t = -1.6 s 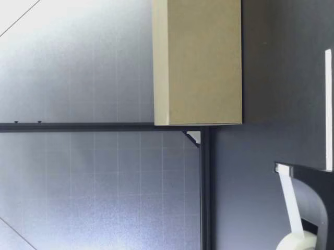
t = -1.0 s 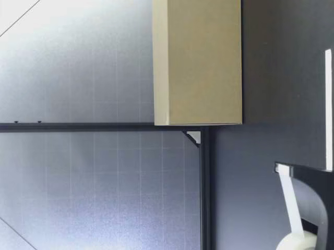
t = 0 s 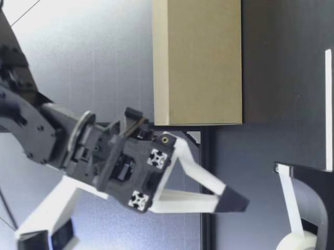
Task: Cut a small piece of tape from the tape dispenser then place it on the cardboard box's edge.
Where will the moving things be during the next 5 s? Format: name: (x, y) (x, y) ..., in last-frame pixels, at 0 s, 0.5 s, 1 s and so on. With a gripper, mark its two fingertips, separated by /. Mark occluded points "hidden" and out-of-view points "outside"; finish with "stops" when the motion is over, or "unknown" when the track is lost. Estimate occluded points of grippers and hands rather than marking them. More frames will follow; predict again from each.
small piece of white tape: (289, 192) (289, 192) (289, 192) (289, 192) (289, 192) (286, 187) (278, 176) (270, 164) (269, 149) (272, 132) (276, 115)
robot's right gripper: (224, 201)/(224, 201) (231, 194)/(231, 193) (240, 208)/(252, 196) (256, 205)/(272, 192) (264, 202)/(278, 191) (274, 201)/(279, 197) (274, 203)/(275, 201) (252, 187)/(254, 185) (252, 145)/(254, 144) (277, 136)/(278, 135) (252, 121)/(253, 121)

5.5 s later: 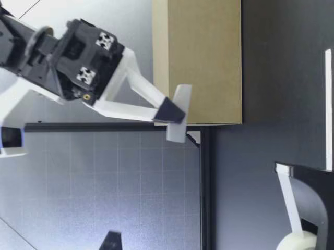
small piece of white tape: (180, 113) (129, 145) (129, 161) (131, 160) (130, 155) (127, 146) (137, 134) (150, 122) (166, 118) stops
robot's left gripper: (114, 245)/outside (121, 199)/(115, 207) (121, 190)/(115, 196) (118, 193)/(118, 193) (118, 193)/(118, 193) (124, 176)/(124, 176) (123, 131)/(123, 130) (145, 137)/(145, 137) (162, 137)/(161, 137) (162, 138)/(161, 138) (170, 145)/(164, 139)
robot's right gripper: (166, 117)/(166, 118) (116, 148)/(116, 148) (117, 163)/(117, 163) (120, 163)/(120, 163) (125, 162)/(122, 161) (124, 112)/(122, 110) (104, 74)/(104, 71) (126, 98)/(126, 97) (143, 110)/(142, 109) (160, 111)/(160, 111) (162, 120)/(161, 119)

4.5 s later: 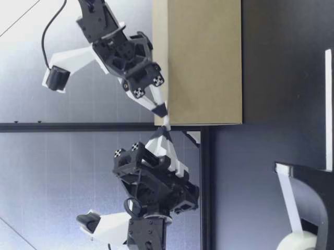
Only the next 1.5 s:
robot's left gripper: (162, 138)/(161, 138) (170, 145)/(164, 139) (175, 156)/(161, 141) (135, 160)/(131, 153)
robot's right gripper: (160, 111)/(160, 111) (162, 120)/(161, 119) (141, 119)/(140, 118) (91, 114)/(91, 114)

